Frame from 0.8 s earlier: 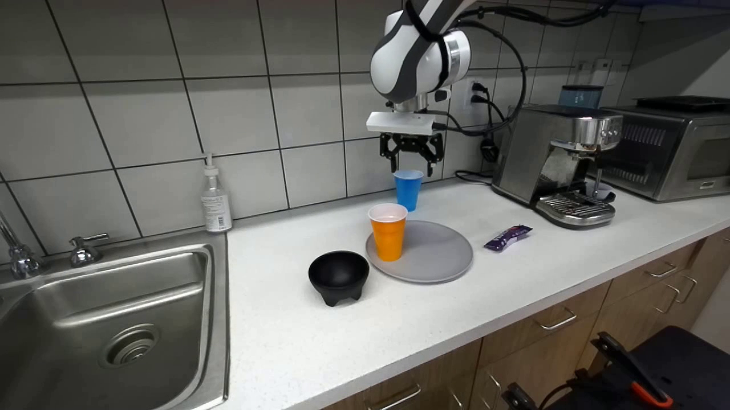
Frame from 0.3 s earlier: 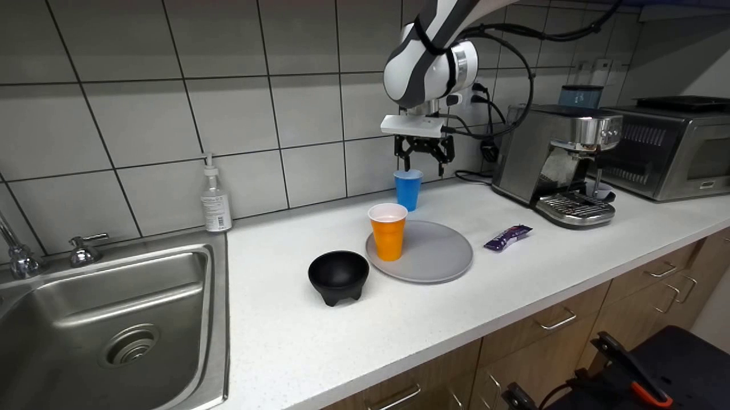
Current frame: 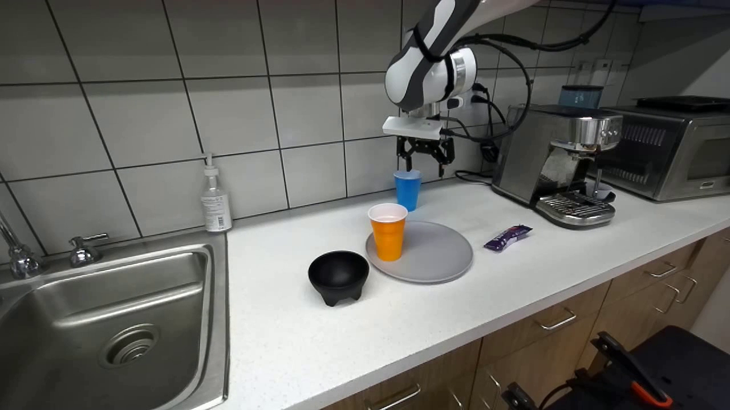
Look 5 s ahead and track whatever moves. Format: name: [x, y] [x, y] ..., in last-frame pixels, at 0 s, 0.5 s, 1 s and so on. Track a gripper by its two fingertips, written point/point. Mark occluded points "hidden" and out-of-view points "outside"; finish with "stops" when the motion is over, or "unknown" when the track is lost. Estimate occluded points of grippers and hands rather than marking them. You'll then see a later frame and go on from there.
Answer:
blue plastic cup: [407, 190] [407, 190] [407, 190] [407, 190] [407, 190] [407, 190] [408, 190] [407, 187] [411, 191] [417, 196] [422, 204]
gripper: [441, 175]/[410, 171] [437, 176]/[409, 172] [437, 178]/[410, 175] [436, 181]/[410, 178] [433, 186]/[412, 184] [425, 187]/[419, 186] [421, 183]/[420, 183] [420, 179]/[419, 178] [425, 182]/[424, 182] [432, 187]/[431, 187] [440, 194]/[439, 194]

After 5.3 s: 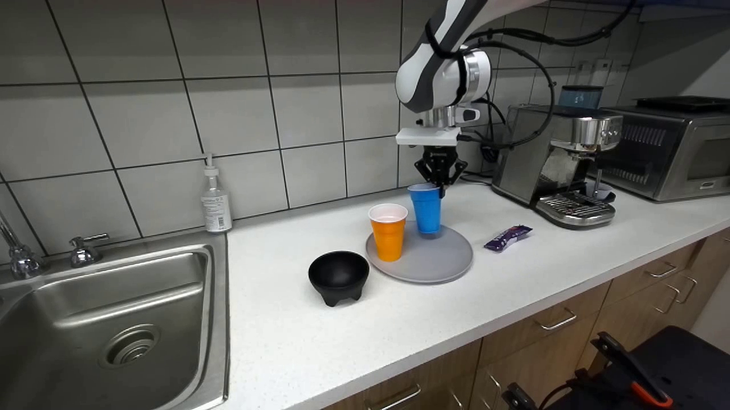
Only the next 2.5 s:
blue plastic cup: [425, 208] [434, 220] [441, 226] stops
gripper: [443, 198]/[441, 197] [451, 210]/[450, 210] [460, 219]/[456, 218] [472, 216]/[446, 214] [471, 198]/[432, 195] [463, 195]/[421, 193]

